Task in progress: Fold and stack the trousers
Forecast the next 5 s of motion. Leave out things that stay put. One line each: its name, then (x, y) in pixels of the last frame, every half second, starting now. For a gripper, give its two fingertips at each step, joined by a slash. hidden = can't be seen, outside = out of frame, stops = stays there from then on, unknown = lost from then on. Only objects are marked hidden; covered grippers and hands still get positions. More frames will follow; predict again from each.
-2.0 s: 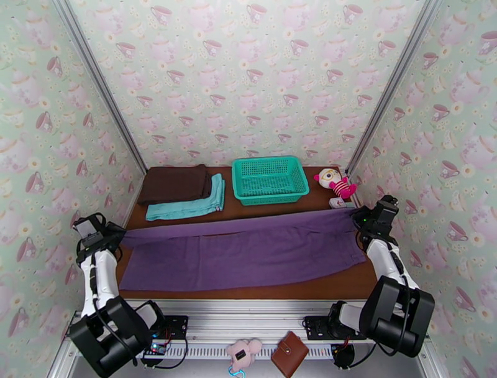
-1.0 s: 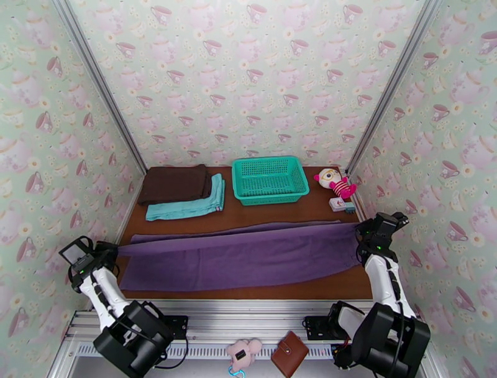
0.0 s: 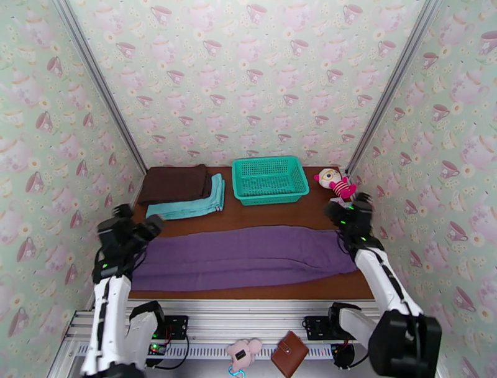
purple trousers: (241, 259) (241, 260) (241, 260) (241, 260) (241, 260) (241, 260) (243, 260) (245, 260) (250, 257) (256, 254) (256, 254)
left gripper: (158, 216)/(165, 226) (211, 245)/(211, 257) (224, 254)/(222, 267) (222, 249)/(220, 262) (221, 251)/(219, 264) (227, 261)/(224, 275) (202, 260)/(199, 271) (182, 245)/(185, 255) (178, 244)/(181, 250) (172, 234)/(173, 237) (165, 232)/(167, 235)
right gripper: (329, 203)/(325, 213) (265, 244)/(269, 255) (252, 256)/(258, 268) (258, 265)/(263, 275) (257, 281)/(262, 290) (259, 260)/(262, 271) (264, 263)/(267, 274) (248, 238)/(250, 248) (248, 232)/(249, 237) (253, 230)/(254, 234) (247, 230)/(249, 240)

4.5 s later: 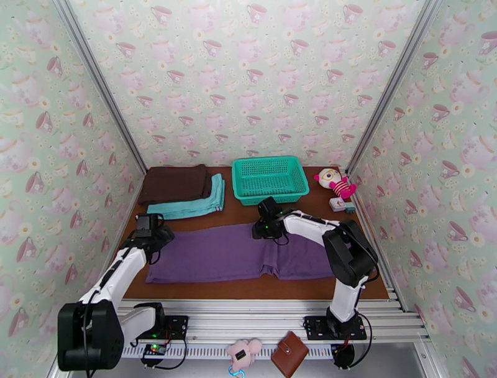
purple trousers: (256, 254) (256, 254) (256, 254) (256, 254) (256, 254) (256, 254) (252, 253) (244, 251) (234, 252) (233, 253) (241, 252)
left gripper: (172, 234)/(173, 237) (165, 232)/(167, 235) (164, 231)/(166, 234) (163, 228)/(164, 231) (161, 227)/(163, 233) (162, 235)/(158, 244) (164, 242)/(150, 250) (152, 232)/(145, 236) (140, 229)/(135, 231) (162, 232)/(158, 234) (207, 236)/(203, 238)
right gripper: (253, 230)/(254, 234) (247, 230)/(249, 240) (245, 230)/(247, 241) (245, 230)/(247, 241) (243, 231)/(246, 241) (241, 231)/(244, 242) (242, 230)/(245, 241) (246, 229)/(248, 240) (247, 229)/(250, 240) stops

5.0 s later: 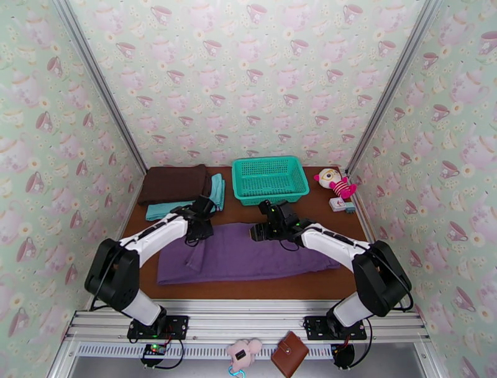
purple trousers: (241, 252) (246, 252) (248, 252) (249, 252) (250, 252) (250, 252) (250, 252) (251, 252) (252, 251) (251, 251) (247, 250)
left gripper: (207, 236)/(203, 238) (225, 232)/(221, 234) (229, 237)/(226, 243) (233, 241)/(231, 251) (237, 251)/(236, 261) (239, 247)/(237, 257) (218, 241)/(216, 251) (194, 253)/(190, 263) (186, 252)/(183, 262) (184, 240)/(185, 249) (182, 236)/(183, 243)
right gripper: (251, 229)/(252, 240) (252, 228)/(253, 240) (253, 227)/(254, 238) (254, 226)/(255, 237) (254, 226)/(256, 236) (255, 225)/(256, 236) (259, 224)/(260, 236) (266, 223)/(267, 233) (270, 220)/(270, 231) (277, 217)/(276, 228) (290, 215)/(288, 226)

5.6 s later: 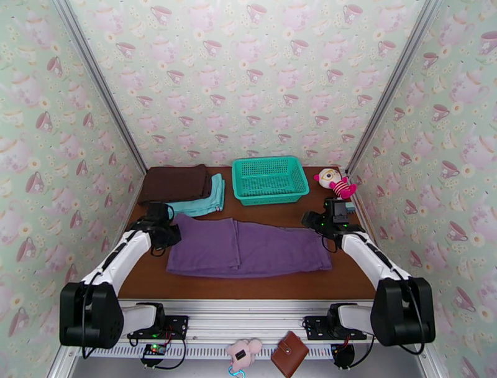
purple trousers: (243, 248) (229, 247) (214, 245) (220, 246) (231, 246) (238, 245) stops
left gripper: (179, 232)/(180, 236) (179, 224)/(180, 228) (179, 217)/(180, 221) (209, 220)/(209, 224) (244, 224)/(243, 228) (257, 225)/(256, 230) (242, 225)/(241, 233) (227, 224)/(226, 235) (219, 230)/(218, 242) stops
right gripper: (305, 213)/(301, 223) (290, 223)/(288, 235) (275, 234)/(274, 246) (272, 236)/(272, 248) (272, 236)/(271, 247) (270, 236)/(270, 247) (267, 234)/(267, 245) (264, 232)/(264, 243) (269, 231)/(269, 239) (269, 230)/(269, 237) (264, 227)/(264, 238)

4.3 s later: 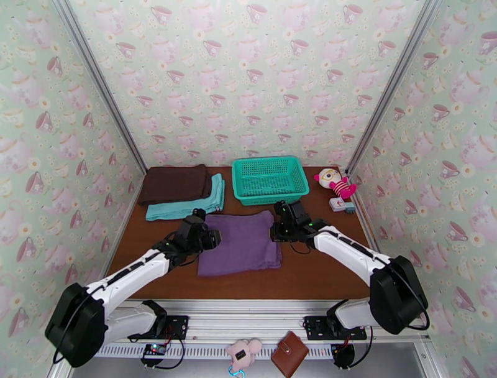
left gripper: (219, 232)/(218, 243) (220, 233)/(219, 245) (222, 235)/(221, 247) (215, 235)/(214, 247) (216, 227)/(216, 238) (223, 219)/(223, 231) (231, 215)/(230, 227) (230, 238)/(229, 250) (222, 252)/(222, 264) (218, 246)/(219, 257) (217, 233)/(217, 244)
right gripper: (271, 231)/(271, 236) (266, 228)/(266, 238) (259, 241)/(259, 251) (258, 248)/(258, 259) (261, 238)/(261, 249) (263, 226)/(263, 237) (266, 219)/(266, 230) (261, 234)/(261, 245) (262, 250)/(262, 262) (264, 246)/(264, 257) (263, 234)/(263, 244)

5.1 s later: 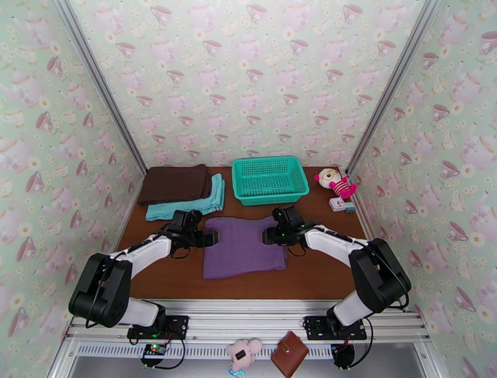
purple trousers: (244, 247) (244, 247) (244, 247) (242, 241) (238, 235) (224, 226) (210, 212) (213, 205) (212, 184) (204, 173) (197, 184)
left gripper: (217, 231)/(217, 243) (221, 234)/(221, 245) (224, 237)/(224, 243) (228, 229)/(227, 234) (231, 219)/(230, 224) (222, 208)/(221, 212) (211, 188)/(209, 191) (210, 178)/(209, 182) (212, 163)/(211, 167) (196, 156)/(196, 159) (182, 171)/(182, 175)

